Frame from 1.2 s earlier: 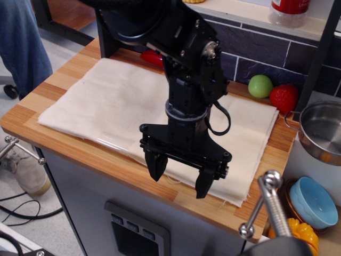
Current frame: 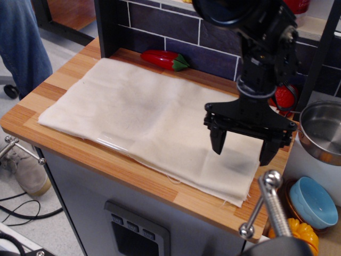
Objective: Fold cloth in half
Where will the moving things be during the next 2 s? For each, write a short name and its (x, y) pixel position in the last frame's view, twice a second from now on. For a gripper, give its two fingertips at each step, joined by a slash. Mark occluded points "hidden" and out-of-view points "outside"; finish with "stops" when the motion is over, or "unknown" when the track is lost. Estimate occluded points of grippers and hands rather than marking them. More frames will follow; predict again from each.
white cloth: (163, 125) (163, 125) (164, 125) (160, 125) (144, 120)
black robot gripper: (218, 154)/(263, 165) (233, 154)/(269, 165) (245, 156)/(268, 164) (241, 151)/(251, 155) (215, 126)/(226, 130)

